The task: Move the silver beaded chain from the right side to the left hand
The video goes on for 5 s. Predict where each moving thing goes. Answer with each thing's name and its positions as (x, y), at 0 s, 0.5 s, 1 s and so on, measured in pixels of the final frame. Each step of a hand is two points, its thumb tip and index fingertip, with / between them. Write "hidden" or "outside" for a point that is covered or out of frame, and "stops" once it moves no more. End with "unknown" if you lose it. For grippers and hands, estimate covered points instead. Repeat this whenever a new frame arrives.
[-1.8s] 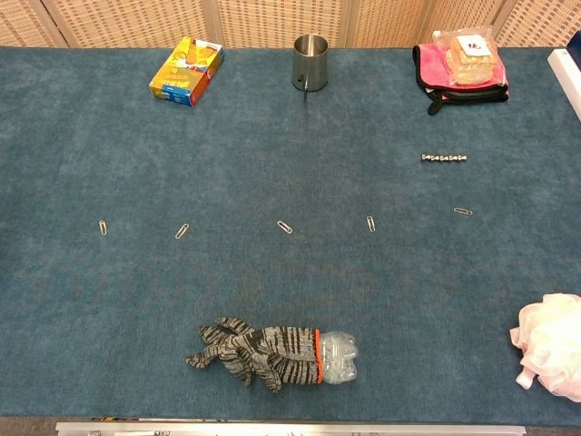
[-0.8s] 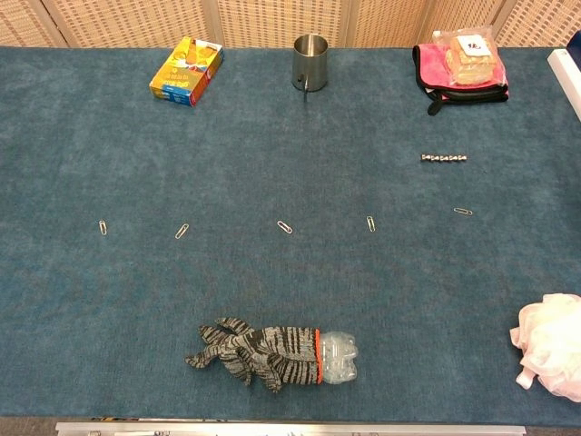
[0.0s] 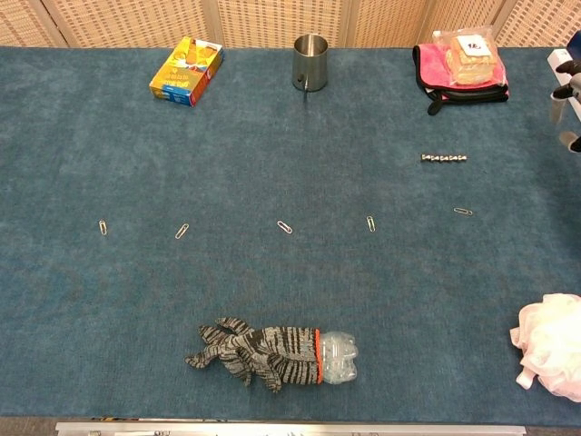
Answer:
silver beaded chain: (444, 158) (444, 158) (444, 158) (444, 158) (444, 158) (444, 158) (444, 158) (445, 158) (456, 158) (492, 168) (514, 197)
right robot hand: (562, 136)/(555, 122) (517, 147)/(508, 128) (490, 159)/(478, 135) (474, 165)/(463, 142) (464, 167)/(457, 150) (460, 166)/(454, 152) (458, 164)/(453, 153) (459, 163)/(454, 153) (470, 161)/(468, 152) (507, 170)/(504, 161) (530, 200)/(528, 191)

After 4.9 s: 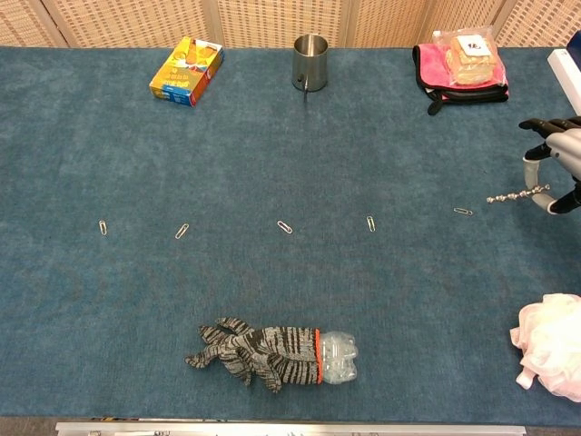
silver beaded chain: (518, 194) (497, 207) (463, 180) (398, 149) (336, 137) (277, 136) (233, 140) (231, 150) (256, 173) stops
metal paper clip: (463, 212) (466, 207) (433, 181) (369, 152) (308, 141) (251, 142) (207, 148) (206, 152) (233, 167) stops
right robot hand: (535, 197)/(532, 188) (513, 210)/(510, 201) (478, 182)/(476, 173) (413, 149)/(409, 141) (349, 135)/(344, 127) (290, 134)/(284, 126) (246, 138)/(241, 130) (240, 144)/(222, 120) (288, 155)/(242, 87) (396, 145)/(359, 58) (509, 137)/(486, 33)

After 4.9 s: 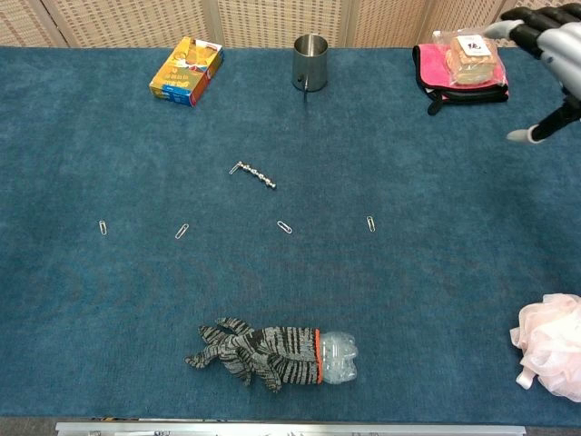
left robot hand: outside (86, 179)/(111, 134) (161, 178)/(191, 138) (201, 183)/(235, 143) (220, 183)/(256, 147) (238, 190)/(268, 165) (258, 185)/(282, 169) (263, 185)/(284, 172) (256, 185)/(272, 173) (255, 187)/(270, 176) (253, 187)/(268, 178)

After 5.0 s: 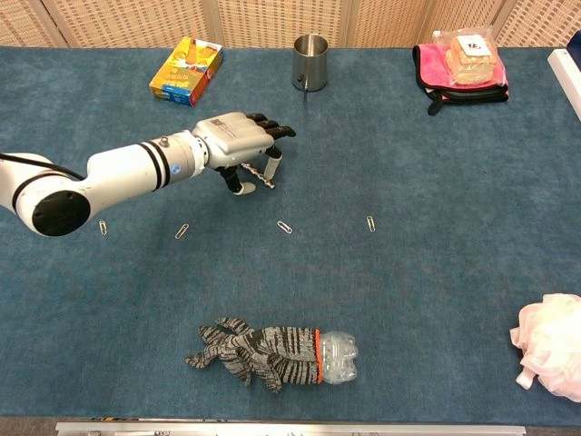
silver beaded chain: (257, 174) (256, 176) (256, 176) (256, 176) (256, 176) (255, 177) (255, 178) (252, 179) (250, 180) (245, 181) (236, 183)
left robot hand: (253, 187)/(268, 178) (252, 191)/(267, 179) (254, 192)/(267, 180) (255, 192)/(268, 180) (256, 193)/(267, 182) (256, 194)/(266, 182) (257, 191)/(264, 185) (256, 191)/(262, 185) (254, 192)/(260, 186) (250, 191)/(255, 188) (242, 189)/(248, 185)

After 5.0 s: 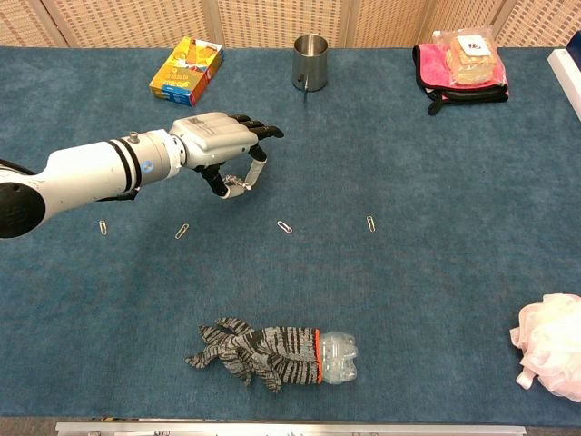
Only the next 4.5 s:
silver beaded chain: (236, 183) (234, 184) (227, 186) (208, 189) (188, 201) (176, 217) (174, 221) (153, 199) (117, 173) (119, 173)
metal paper clip: (222, 183) (224, 188) (221, 193) (202, 198) (182, 211) (171, 227) (168, 233) (149, 213) (111, 187) (99, 176)
metal paper clip: (182, 232) (182, 232) (182, 232) (182, 232) (182, 232) (180, 231) (175, 226) (155, 206) (115, 182) (101, 176)
left robot hand: (242, 189)/(248, 185) (238, 186)/(243, 183) (228, 185)/(233, 182) (206, 189)/(213, 185) (184, 201)/(191, 197) (172, 218)/(179, 213) (169, 224)/(176, 217) (148, 201)/(154, 194) (101, 173)/(110, 155) (52, 161)/(77, 87)

